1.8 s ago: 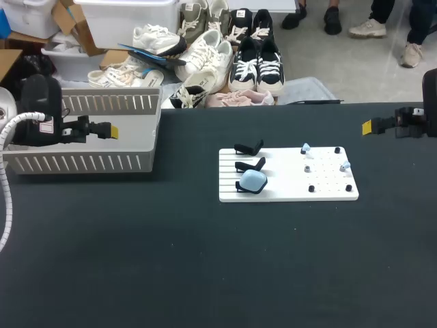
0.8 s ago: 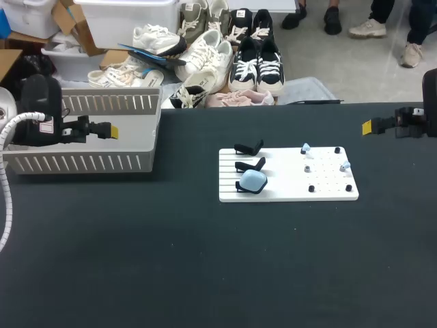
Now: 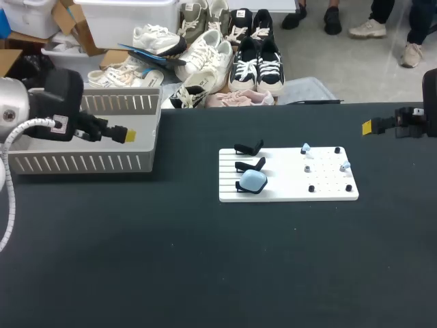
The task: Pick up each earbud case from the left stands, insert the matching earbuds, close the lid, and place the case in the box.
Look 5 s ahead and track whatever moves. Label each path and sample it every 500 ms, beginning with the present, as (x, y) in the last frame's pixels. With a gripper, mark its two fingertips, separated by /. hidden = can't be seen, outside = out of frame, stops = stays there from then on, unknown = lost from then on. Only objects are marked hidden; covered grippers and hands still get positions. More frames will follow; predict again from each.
robot's left gripper: (106, 125)/(132, 136) (131, 130)/(142, 157) (157, 143)/(156, 174) (185, 145)/(182, 178) (208, 155)/(207, 187) (228, 162)/(228, 192) (238, 164)/(240, 194) (246, 167)/(249, 196) (248, 169)/(252, 197) (249, 171)/(251, 194) (249, 172)/(251, 192)

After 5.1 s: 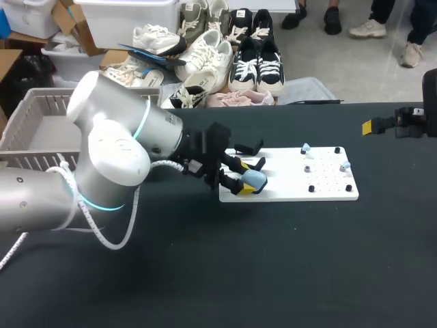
light blue earbud case: (253, 181) (253, 180) (252, 178) (251, 164) (251, 143) (273, 142) (286, 146) (290, 145) (293, 145) (295, 145) (296, 149)
robot's left gripper: (249, 173)/(251, 190) (249, 176)/(251, 187) (249, 178)/(250, 185) (246, 166)/(247, 174) (247, 146)/(250, 153) (269, 143)/(271, 151) (282, 145)/(283, 155) (286, 144)/(287, 154) (288, 144)/(289, 154) (291, 144)/(291, 154) (291, 149)/(291, 160)
robot's right gripper: (365, 130)/(396, 132) (365, 130)/(396, 132) (365, 130)/(396, 132) (365, 130)/(396, 132) (365, 130)/(395, 132) (348, 143)/(377, 140) (323, 149)/(349, 142) (310, 153)/(334, 147) (307, 155)/(328, 149) (306, 153)/(326, 149) (310, 147)/(329, 143)

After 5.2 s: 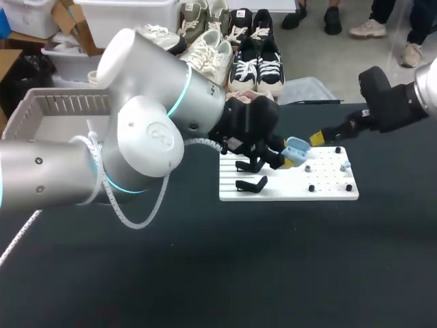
light blue earbud case: (296, 152) (291, 122) (291, 123) (286, 134) (285, 141) stops
robot's left gripper: (290, 154)/(291, 164) (287, 126)/(290, 134) (288, 126)/(291, 135) (284, 137)/(287, 146) (284, 144)/(286, 153) stops
robot's right gripper: (313, 142)/(332, 138) (344, 145)/(367, 141) (357, 154)/(383, 149) (362, 156)/(389, 151) (360, 157)/(388, 151) (361, 157)/(388, 150) (364, 159)/(391, 146) (353, 173)/(377, 153) (344, 174)/(368, 153) (343, 173)/(368, 152) (344, 170)/(363, 157)

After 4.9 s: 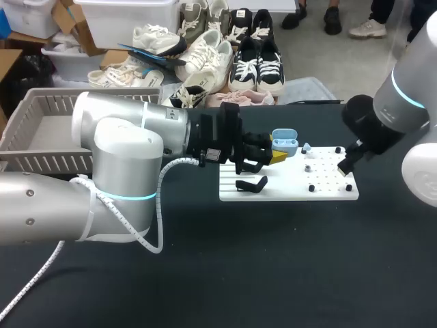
robot's right gripper: (344, 171)/(364, 157) (342, 169)/(358, 159) (343, 170)/(358, 161) (343, 173)/(357, 164) (342, 169)/(355, 162) (343, 169)/(354, 163) (345, 168)/(351, 164) (345, 166)/(350, 163) (346, 162)/(351, 159) (348, 162)/(352, 159) (352, 162)/(357, 160)

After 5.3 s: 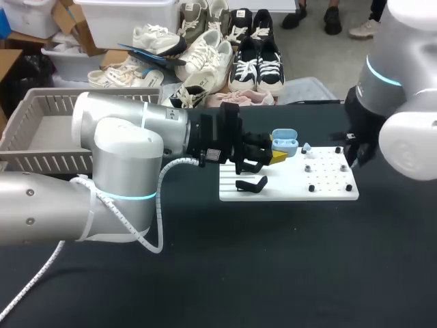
light blue earbud: (354, 163) (345, 165) (326, 149) (309, 136) (297, 131) (290, 130) (289, 133) (289, 136) stops
robot's right gripper: (352, 162)/(359, 161) (343, 171)/(351, 172) (328, 152)/(335, 156) (302, 133)/(308, 137) (291, 128)/(298, 131) (289, 133)/(296, 135) (289, 134)/(296, 137) (288, 137)/(295, 139) (287, 136)/(294, 139) (288, 138)/(294, 141) (290, 139)/(297, 142)

